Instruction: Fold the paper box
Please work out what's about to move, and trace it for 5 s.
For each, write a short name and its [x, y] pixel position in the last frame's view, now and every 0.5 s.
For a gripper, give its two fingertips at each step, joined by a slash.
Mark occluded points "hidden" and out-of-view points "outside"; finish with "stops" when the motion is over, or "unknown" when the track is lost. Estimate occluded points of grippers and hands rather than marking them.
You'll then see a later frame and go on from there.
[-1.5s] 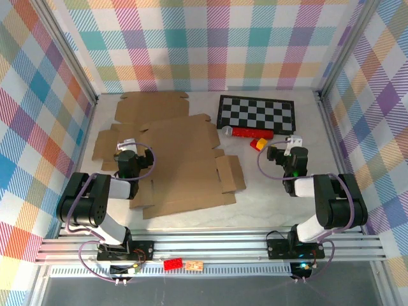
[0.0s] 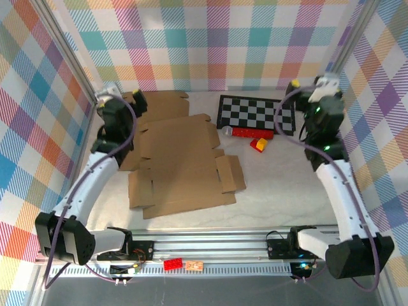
brown cardboard box blank: [182, 166] [182, 166] [182, 166] [182, 166] [182, 166] [181, 166] [180, 164] [178, 159] [174, 144] [173, 129] [179, 123]
robot's left gripper: [109, 103]/[133, 92] [147, 159]/[153, 154] [149, 174]/[152, 172] [148, 178]/[150, 177] [148, 180]/[150, 180] [149, 180]/[150, 180] [149, 180]/[149, 179] [145, 175]/[152, 172] [134, 149]/[145, 140] [144, 151]/[156, 150] [157, 153]/[168, 162]
robot's right gripper: [297, 82]/[326, 86] [259, 145]/[271, 156] [237, 179]/[245, 191] [233, 183]/[238, 195] [233, 183]/[237, 193] [232, 179]/[235, 187] [230, 173]/[232, 180] [228, 168]/[228, 168] [220, 144]/[220, 144] [220, 123]/[220, 123] [227, 114]/[227, 115]

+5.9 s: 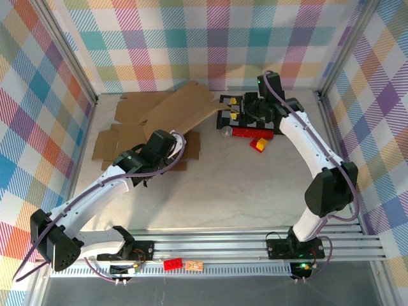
brown cardboard box blank: [180, 120] [179, 117] [180, 117] [186, 119] [188, 120] [190, 121] [192, 119] [194, 117] [194, 116] [200, 113] [210, 115]
robot's left gripper: [163, 151]/[163, 151] [166, 140]/[166, 140] [168, 140]/[168, 140] [159, 133]/[168, 140] [151, 129]/[161, 137] [163, 134]/[164, 135] [166, 133]/[166, 133] [167, 132]/[167, 133] [167, 131]/[167, 132] [146, 105]/[170, 115] [117, 106]/[130, 99]
robot's right gripper: [232, 104]/[232, 113] [222, 93]/[228, 109] [197, 103]/[202, 111] [205, 108]/[205, 108] [211, 105]/[212, 106] [212, 106]/[212, 106] [200, 103]/[205, 113] [196, 105]/[200, 111] [198, 108]/[199, 109] [201, 103]/[201, 103] [212, 85]/[213, 86]

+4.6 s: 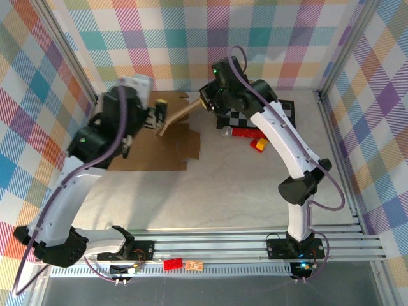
brown cardboard box blank: [201, 112] [212, 115] [222, 131] [222, 141] [221, 151] [221, 161] [221, 165] [222, 169] [224, 170] [226, 171] [227, 172]
robot's left gripper: [135, 97]/[160, 102] [129, 112]/[138, 107] [175, 144]/[180, 141] [157, 149]/[166, 145] [140, 142]/[152, 137] [142, 152]/[150, 149] [155, 159]/[159, 158] [169, 168]/[173, 167] [155, 157]/[160, 155] [178, 176]/[183, 173] [180, 179]/[187, 174]
robot's right gripper: [204, 99]/[204, 99] [214, 86]/[214, 87] [220, 94]/[220, 94] [218, 117]/[219, 117] [216, 120]/[216, 120] [219, 125]/[219, 125] [220, 132]/[220, 132] [222, 135]/[222, 136] [223, 135]/[223, 135] stops

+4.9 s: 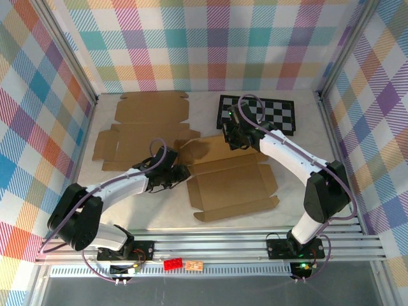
robot's left gripper: [180, 180]/[187, 175] [179, 177]/[186, 172] [165, 161]/[173, 155] [171, 169]/[180, 161] [184, 183]/[192, 178] [197, 181]/[205, 178] [183, 179]/[193, 175] [189, 174]/[197, 171] [197, 169]/[204, 167] [193, 166]/[206, 163] [157, 152]/[164, 150]

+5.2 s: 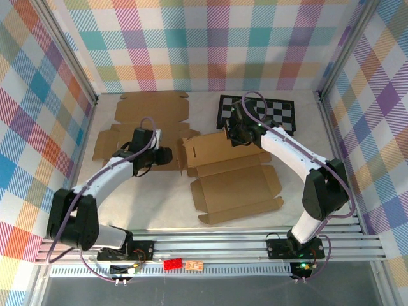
brown cardboard box blank: [231, 172] [233, 167] [235, 164] [236, 168] stops
robot's left gripper: [161, 155]/[169, 155] [173, 151]/[181, 155] [180, 153]/[187, 159] [183, 154]/[190, 161] [181, 154]/[189, 160] [180, 160]/[189, 166] [183, 165]/[193, 171] [186, 163]/[196, 168] [189, 162]/[198, 166] [191, 160]/[194, 161] [192, 148]/[192, 148]
robot's right gripper: [227, 130]/[227, 131] [227, 129]/[227, 129] [223, 125]/[223, 126] [223, 130]/[224, 131] [220, 129]/[220, 129] [221, 132]/[221, 132] [221, 137]/[221, 137] [221, 138]/[221, 139] [220, 139]/[220, 139] [222, 138]/[222, 139] [222, 121]/[225, 136]

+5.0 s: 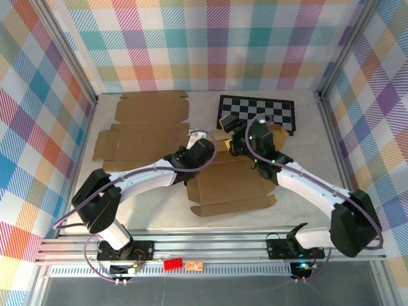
brown cardboard box blank: [233, 169] [227, 162] [220, 155] [218, 152] [218, 153] [218, 153] [217, 144] [218, 126] [220, 118] [219, 110] [220, 112]
robot's left gripper: [192, 147]/[192, 147] [177, 130]/[178, 130] [172, 129]/[173, 129] [174, 128]/[174, 128] [174, 129]/[175, 129] [175, 129]/[175, 129] [174, 128]/[174, 128] [170, 113]/[170, 113] [178, 114]/[178, 113] [182, 115]/[183, 115] [183, 118]/[183, 118]
robot's right gripper: [222, 121]/[226, 136] [259, 100]/[263, 116] [260, 121]/[264, 131] [257, 132]/[263, 142] [257, 135]/[266, 147] [254, 128]/[258, 134] [243, 124]/[249, 132] [279, 67]/[284, 74] [271, 74]/[273, 80] [262, 66]/[263, 71] [252, 67]/[254, 70]

